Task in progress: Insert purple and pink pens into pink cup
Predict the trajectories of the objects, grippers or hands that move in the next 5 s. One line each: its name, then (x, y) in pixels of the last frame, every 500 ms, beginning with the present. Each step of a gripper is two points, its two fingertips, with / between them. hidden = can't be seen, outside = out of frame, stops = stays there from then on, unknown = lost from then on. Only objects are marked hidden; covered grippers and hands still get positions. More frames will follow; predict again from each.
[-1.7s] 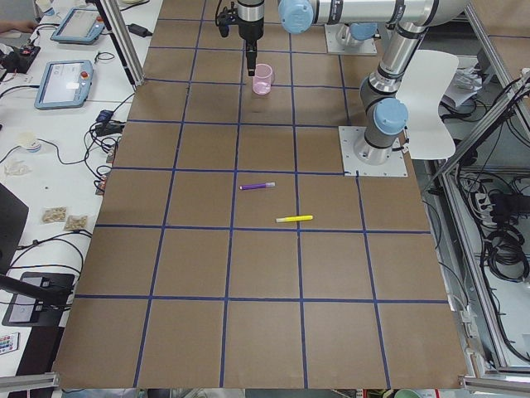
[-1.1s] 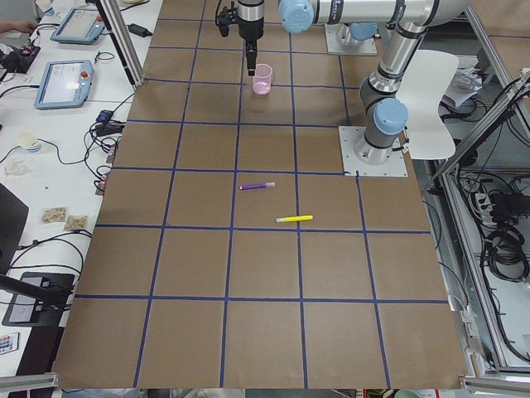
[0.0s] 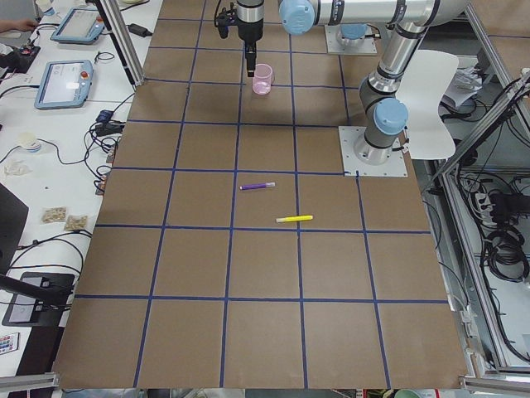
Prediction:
purple pen: (257, 186) (257, 186) (257, 186) (257, 186) (257, 186) (257, 186) (257, 186) (257, 185) (257, 185) (256, 182) (249, 174)
robot's left gripper: (251, 78)/(251, 61) (248, 89)/(246, 72) (240, 122)/(236, 103) (241, 159)/(237, 139) (241, 181)/(236, 162) (240, 191)/(236, 173) (245, 194)/(240, 177) (247, 194)/(243, 181) (247, 192)/(245, 184) (246, 190)/(245, 186) (236, 186)/(235, 183)
robot's right gripper: outside outside outside outside outside (256, 3)/(242, 5) (262, 10)/(250, 12) (262, 11)/(252, 13) (258, 12)/(255, 12) (257, 5)/(254, 5) outside

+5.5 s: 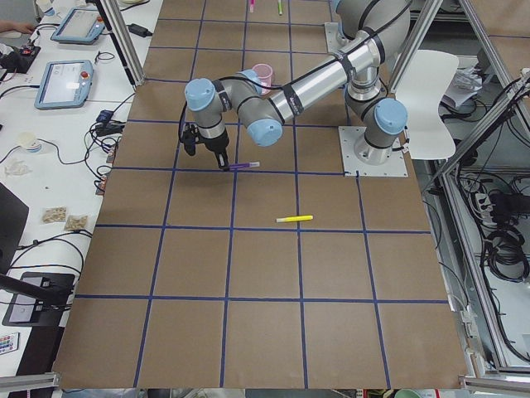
purple pen: (242, 166) (242, 161) (243, 156) (243, 153) (243, 151) (243, 148) (236, 113) (228, 78) (239, 66) (248, 63) (252, 66)
pink pen: (252, 3) (256, 21) (260, 38) hidden hidden hidden hidden (263, 74) stops
robot's left gripper: (227, 170)/(227, 166) (227, 163)/(227, 160) (228, 160)/(227, 156) (227, 156)/(227, 153) (228, 155)/(228, 152) (227, 152)/(227, 149) (216, 119)/(215, 116) (214, 77)/(213, 74) (227, 65)/(226, 62) (237, 63)/(236, 60) (242, 67)/(241, 64)
robot's right gripper: outside (256, 14)/(253, 13) (265, 35)/(261, 34) (265, 49)/(261, 48) (264, 56)/(260, 55) (261, 47)/(250, 44) (256, 16)/(238, 7) outside outside outside outside

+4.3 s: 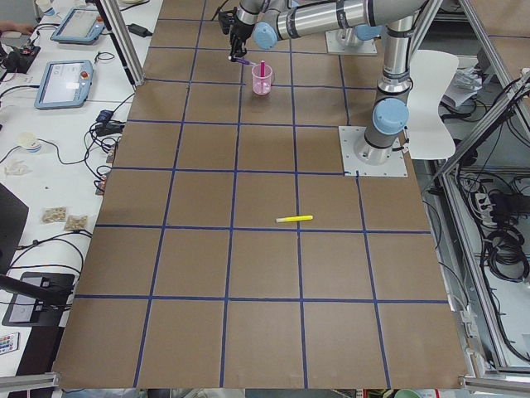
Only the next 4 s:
purple pen: (246, 62) (250, 65) (254, 68) (258, 70) (259, 76) stops
robot's left gripper: (233, 63)/(232, 60) (240, 65)/(239, 62) (244, 69)/(243, 67) (246, 72)/(245, 69) (248, 74)/(245, 66) (249, 74)/(244, 60) (237, 69)/(231, 55) (233, 70)/(233, 54) (245, 73)/(244, 55)

